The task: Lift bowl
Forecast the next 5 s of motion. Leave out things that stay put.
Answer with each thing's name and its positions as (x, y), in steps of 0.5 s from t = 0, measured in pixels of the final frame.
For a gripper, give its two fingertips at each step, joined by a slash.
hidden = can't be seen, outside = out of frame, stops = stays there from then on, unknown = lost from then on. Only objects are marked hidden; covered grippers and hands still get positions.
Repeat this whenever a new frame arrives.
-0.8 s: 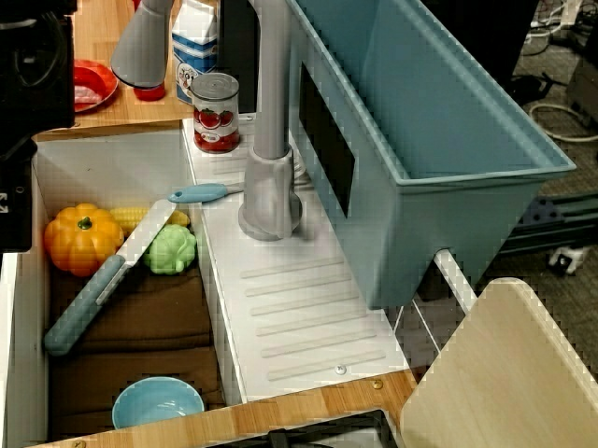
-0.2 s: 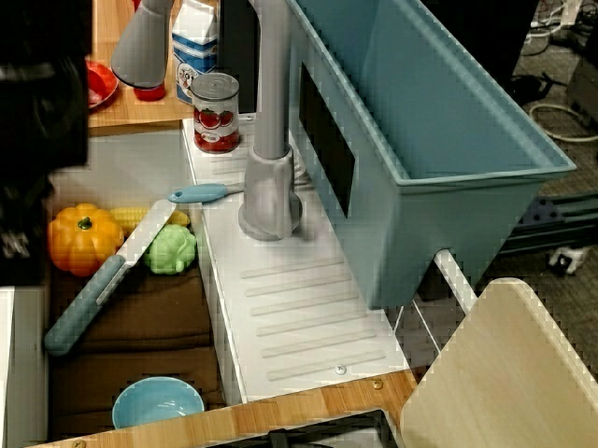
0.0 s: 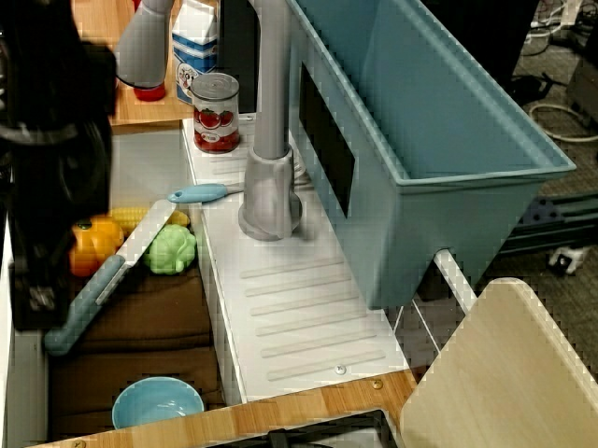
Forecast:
light blue bowl: (158, 408) (158, 408) (158, 408) (158, 408) (158, 408) (158, 408) (158, 408) (157, 407) (152, 405) (149, 394) (150, 385)
black robot gripper: (39, 327)/(41, 280) (101, 343)/(101, 296) (144, 370)/(142, 325) (89, 377)/(91, 334) (64, 392)/(65, 349) (82, 409)/(79, 366) (106, 409)/(99, 368) (126, 411)/(114, 371) (123, 420)/(103, 381) (126, 418)/(98, 384) (130, 407)/(107, 387)

